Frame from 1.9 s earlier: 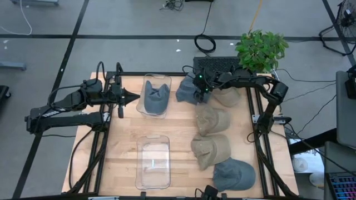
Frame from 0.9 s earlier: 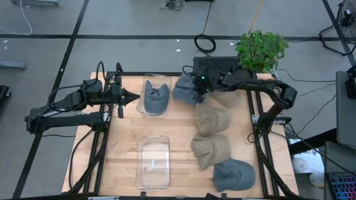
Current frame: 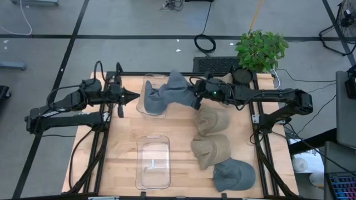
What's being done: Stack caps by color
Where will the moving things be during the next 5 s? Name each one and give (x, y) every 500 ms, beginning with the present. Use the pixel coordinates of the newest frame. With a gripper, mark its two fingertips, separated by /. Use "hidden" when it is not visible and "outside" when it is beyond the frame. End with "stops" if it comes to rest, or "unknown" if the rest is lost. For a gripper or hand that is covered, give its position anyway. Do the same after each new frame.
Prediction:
blue-gray cap: (178, 90) (176, 91) (175, 92) (175, 93) (175, 93) (173, 93) (173, 92) (173, 92) (168, 94) (159, 97) (153, 101)
robot's left gripper: (140, 95)/(140, 96) (142, 93)/(143, 93) (152, 91)/(152, 92) (154, 82)/(157, 84) (162, 89)/(163, 91) (166, 93)/(163, 95) (164, 95)/(160, 97) (164, 94)/(163, 95) (162, 95)/(162, 95) (154, 92)/(154, 92) (156, 95)/(156, 95)
robot's right gripper: (188, 87)/(188, 87) (186, 86)/(186, 86) (184, 91)/(184, 91) (183, 93)/(183, 93) (182, 92)/(182, 92) (181, 92)/(181, 92) (182, 92)/(182, 92) (182, 92)/(182, 92) (182, 95)/(182, 94) (182, 97)/(183, 94) (185, 93)/(186, 90)

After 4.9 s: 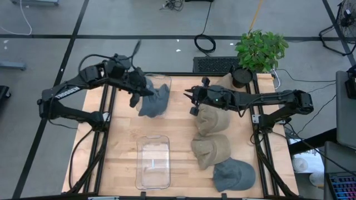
blue-gray cap: (151, 99) (160, 107) (163, 118) (164, 124) (167, 124) (168, 119) (170, 114) (169, 103) (171, 94) (171, 98) (172, 105)
robot's left gripper: (153, 93)/(153, 94) (159, 113)/(159, 113) (156, 122)/(156, 122) (157, 125)/(157, 125) (160, 124)/(160, 124) (161, 119)/(161, 119) (167, 94)/(166, 97) (139, 65)/(145, 77) (143, 78)/(147, 85) (156, 89)/(156, 97) (157, 99)/(154, 107)
robot's right gripper: (184, 94)/(185, 91) (187, 93)/(188, 91) (184, 111)/(183, 109) (183, 120)/(179, 112) (182, 124)/(176, 116) (180, 127)/(177, 124) (177, 125)/(177, 125) (177, 113)/(177, 113) (180, 105)/(180, 105) (179, 110)/(179, 110) (178, 113)/(178, 113)

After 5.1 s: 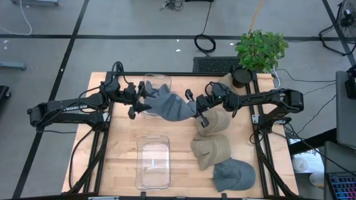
blue-gray cap: (172, 107) (171, 108) (171, 110) (170, 110) (169, 109) (166, 107) (159, 99) (155, 91) (159, 96) (164, 98) (167, 92)
blue-gray cap: (156, 99) (156, 99) (156, 99) (156, 99) (156, 99) (156, 99) (156, 99) (156, 99) (156, 99) (158, 99) (162, 92)
clear plastic bin: (155, 96) (155, 96) (155, 96) (155, 96) (155, 96) (155, 96) (155, 96) (155, 96) (155, 97) (156, 97) (161, 89)
robot's left gripper: (157, 99)/(154, 107) (154, 107)/(150, 114) (157, 109)/(152, 116) (158, 108)/(153, 116) (158, 106)/(153, 114) (156, 110)/(156, 110) (147, 100)/(146, 100) (145, 91)/(145, 91) (152, 101)/(152, 101) (155, 103)/(155, 103) (156, 96)/(156, 98)
robot's right gripper: (179, 114)/(179, 114) (180, 119)/(180, 119) (179, 119)/(179, 119) (178, 119)/(178, 119) (177, 117)/(177, 117) (176, 115)/(176, 114) (177, 114)/(176, 105) (187, 107)/(187, 97) (187, 108)/(188, 98) stops

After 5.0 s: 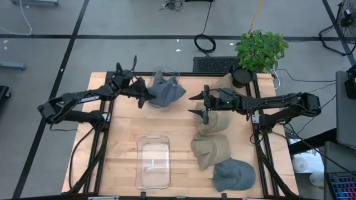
blue-gray cap: (167, 92) (160, 89) (161, 88) (162, 88) (164, 88) (165, 90) (165, 91) (161, 87) (161, 88) (161, 89) (160, 92)
robot's left gripper: (156, 95)/(156, 97) (144, 74)/(148, 79) (149, 85)/(151, 88) (149, 88)/(149, 88) (157, 90)/(157, 90) (160, 95)/(160, 95) (159, 95)/(159, 95) (154, 87)/(154, 87) (157, 94)/(157, 94) (158, 104)/(158, 104) (155, 110)/(155, 110)

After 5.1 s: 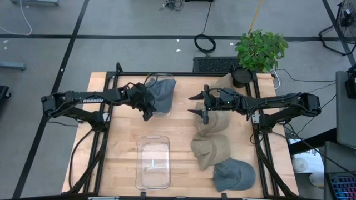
blue-gray cap: (159, 97) (157, 102) stops
clear plastic bin: (158, 95) (156, 99) stops
robot's left gripper: (155, 111)/(155, 111) (153, 117)/(153, 117) (152, 113)/(152, 113) (152, 106)/(152, 106) (133, 104)/(133, 105) (131, 101)/(131, 105) stops
robot's right gripper: (188, 109)/(189, 99) (188, 109)/(189, 99) (188, 110)/(189, 99) (190, 109)/(191, 99) (204, 127)/(202, 116) (215, 149)/(213, 137) (228, 172)/(227, 161) (237, 173)/(239, 163) (234, 176)/(235, 166) (237, 174)/(238, 165) (236, 171)/(236, 171)

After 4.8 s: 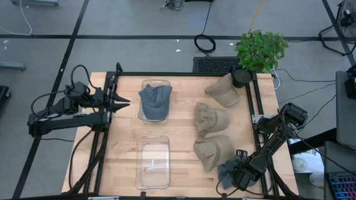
blue-gray cap: (237, 173) (236, 176) (237, 179) (227, 174) (212, 160) (203, 122) (202, 94) (199, 92) (194, 96) (195, 89) (199, 76)
tan cap: (214, 152) (212, 152) (215, 147) (209, 151) (202, 158) (201, 161) stops
robot's left gripper: (131, 102)/(131, 104) (131, 102)/(131, 104) (131, 102)/(131, 104) (131, 102)/(131, 104) (131, 102)/(131, 104) (131, 102)/(131, 104) (131, 102)/(131, 104) (131, 101)/(131, 104) (138, 98)/(137, 101) (154, 87)/(155, 89) (163, 85)/(164, 87)
robot's right gripper: (237, 172)/(237, 170) (235, 172)/(235, 171) (236, 171)/(236, 171) (240, 179)/(240, 179) (215, 153)/(215, 153) (207, 118)/(207, 117) (206, 94)/(206, 94) (203, 86)/(204, 86) (196, 96)/(196, 95) (196, 88)/(196, 88) (203, 76)/(203, 76)

